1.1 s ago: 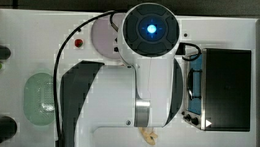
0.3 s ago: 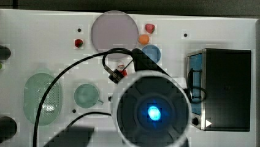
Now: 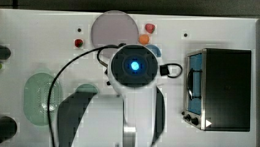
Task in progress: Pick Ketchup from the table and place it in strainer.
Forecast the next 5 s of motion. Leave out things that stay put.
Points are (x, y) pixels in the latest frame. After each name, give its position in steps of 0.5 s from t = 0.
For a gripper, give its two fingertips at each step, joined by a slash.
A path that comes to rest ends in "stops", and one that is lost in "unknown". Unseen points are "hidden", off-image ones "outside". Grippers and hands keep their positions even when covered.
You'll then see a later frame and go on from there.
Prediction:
red ketchup bottle: hidden hidden hidden hidden (123, 82) (123, 81) (119, 79) (96, 77) (53, 92) (40, 104) (45, 102)
gripper: (139, 91)/(116, 78) (137, 93)/(115, 91) (135, 87)/(115, 89) (132, 88)/(115, 90) (133, 89)/(116, 91) (131, 90)/(119, 91) (129, 90)/(116, 92) (102, 82)/(84, 84) (54, 105)/(37, 107) (34, 113)/(17, 114) (47, 110)/(26, 109)

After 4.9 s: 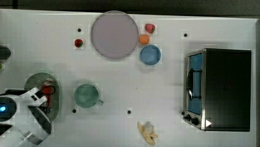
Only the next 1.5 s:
gripper: (44, 110)/(23, 109) (49, 107)/(29, 105) (61, 89)/(39, 85) (122, 84)/(103, 67)

